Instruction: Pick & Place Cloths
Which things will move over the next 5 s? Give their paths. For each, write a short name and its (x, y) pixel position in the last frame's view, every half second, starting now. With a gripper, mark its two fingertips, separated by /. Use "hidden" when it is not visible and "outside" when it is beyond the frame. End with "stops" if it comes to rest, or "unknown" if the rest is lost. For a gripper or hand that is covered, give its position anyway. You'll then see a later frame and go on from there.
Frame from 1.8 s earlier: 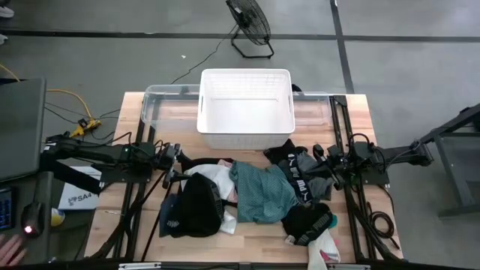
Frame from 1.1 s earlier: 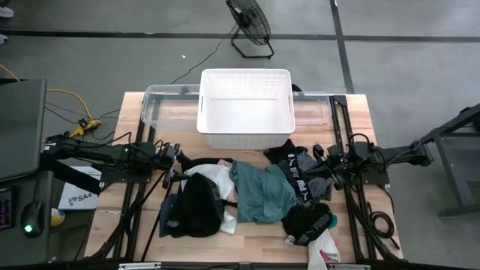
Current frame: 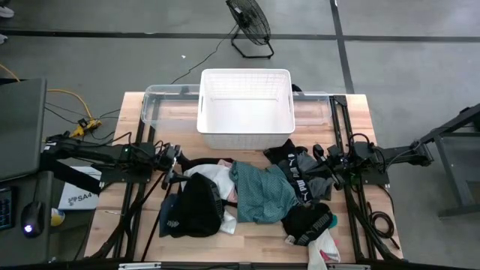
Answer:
black underwear: (197, 208) (197, 208) (197, 208) (197, 208) (197, 208) (197, 208) (197, 209) (197, 205) (191, 176) (172, 126) (158, 93)
robot's left gripper: (195, 166)/(192, 179) (194, 159)/(190, 173) (186, 156)/(184, 170) (186, 178)/(181, 191) (189, 179)/(187, 194) (195, 180)/(194, 193) (194, 189)/(194, 190) (194, 184)/(194, 184) (182, 146)/(182, 146) (157, 96)/(157, 97) (127, 61)/(127, 61)

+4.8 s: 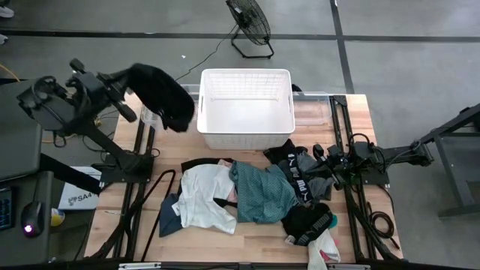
black underwear: (161, 95) (154, 90) (159, 92) (173, 97) (216, 95) (184, 76) (175, 87) (173, 103) (175, 108) stops
robot's left gripper: (135, 69)/(135, 69) (121, 55)/(121, 55) (131, 60)/(131, 60) (160, 72)/(160, 72) (183, 45)/(184, 45) (157, 32)/(157, 33) (154, 63)/(154, 63) (167, 83)/(167, 83) (171, 95)/(171, 95) (176, 100)/(177, 100) (178, 103)/(178, 103)

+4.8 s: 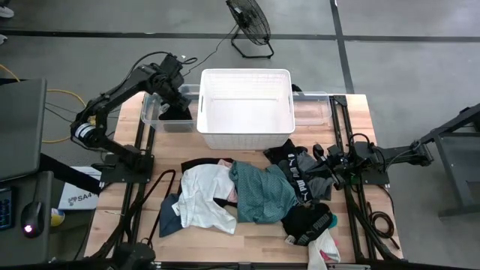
robot's left gripper: (177, 101)/(178, 101) (175, 103)/(179, 106) (173, 98)/(181, 102) (179, 98)/(186, 102) (199, 103)/(204, 110) (201, 104)/(206, 112) (200, 104)/(205, 112) (201, 107)/(205, 115) (200, 111)/(203, 120) stops
robot's right gripper: (306, 172)/(306, 172) (306, 172)/(306, 172) (306, 172)/(306, 172) (306, 172)/(305, 172) (305, 169)/(305, 169) (309, 171)/(309, 171) (302, 173)/(302, 173) (301, 169)/(301, 169) (303, 176)/(303, 176) (302, 175)/(305, 171) (296, 171)/(299, 160)

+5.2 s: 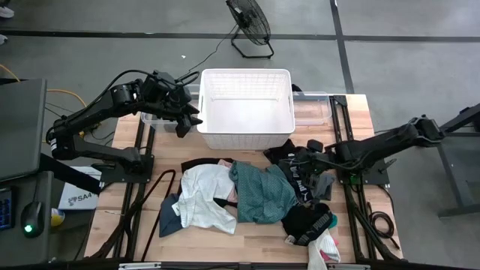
gray boxer briefs with lettered waistband: (307, 178) (307, 178) (307, 176) (286, 166) (267, 148) (256, 126) (249, 118) (249, 117) (254, 118) stops
robot's left gripper: (199, 113)/(202, 122) (198, 114)/(201, 123) (199, 116)/(202, 125) (206, 119)/(205, 129) (212, 114)/(210, 124) (220, 111)/(215, 129) (235, 103)/(235, 125) (251, 97)/(255, 117) (256, 98)/(261, 114) (260, 112)/(260, 113) (260, 115)/(260, 115)
robot's right gripper: (296, 172)/(298, 161) (291, 170)/(291, 169) (287, 161)/(287, 161) (281, 148)/(281, 148) (274, 122)/(274, 122) (265, 92)/(265, 92) (255, 79)/(255, 79) (249, 85)/(249, 85) (246, 91)/(246, 91) (246, 92)/(246, 92) (249, 99)/(251, 92)

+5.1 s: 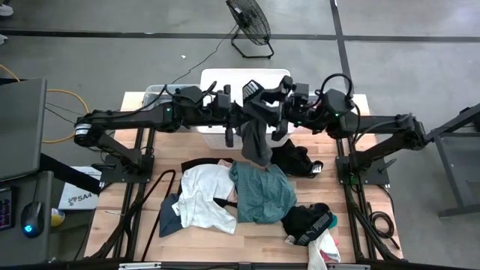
gray boxer briefs with lettered waistband: (257, 120) (224, 102) (195, 88) (177, 84) (164, 70) (171, 96) (173, 101) (174, 104) (175, 106) stops
robot's left gripper: (259, 114)/(259, 114) (234, 99)/(234, 99) (185, 64)/(185, 64) (170, 52)/(170, 52) (161, 52)/(161, 52) (170, 84)/(170, 84) (173, 95)/(173, 95) (175, 108)/(175, 108) (173, 117)/(174, 117) (172, 110)/(177, 115) (170, 92)/(176, 97)
robot's right gripper: (252, 101)/(253, 90) (272, 103)/(274, 87) (270, 110)/(272, 94) (270, 110)/(272, 94) (269, 112)/(271, 97) (269, 112)/(271, 98) (269, 112)/(271, 99) (269, 113)/(271, 100) (268, 114)/(271, 101) (268, 114)/(270, 102) (270, 120)/(273, 109)

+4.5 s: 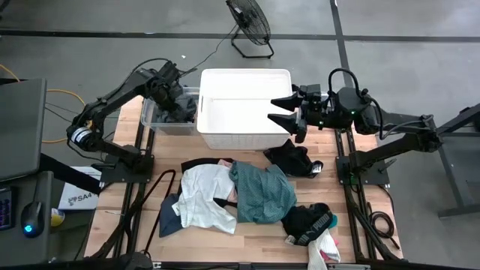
black garment with white tag: (293, 160) (293, 160) (293, 160) (293, 160) (293, 160) (293, 160) (293, 160) (294, 162) (285, 150) (276, 137) (269, 127)
robot's left gripper: (172, 110)/(177, 115) (170, 92)/(176, 97) (169, 82)/(175, 88) (171, 84)/(176, 89) (171, 85)/(176, 90) (171, 84)/(176, 90) (171, 84)/(176, 90) (171, 85)/(176, 90) (177, 90)/(179, 95) (197, 99)/(196, 107) (219, 110)/(217, 120)
robot's right gripper: (268, 114)/(270, 102) (270, 120)/(273, 109) (295, 137)/(307, 135) (300, 162)/(315, 160) (291, 166)/(305, 165) (291, 164)/(300, 164) (297, 167)/(298, 167) (298, 166)/(299, 166) (293, 161)/(293, 161) (291, 146)/(291, 145) (279, 134)/(279, 133)

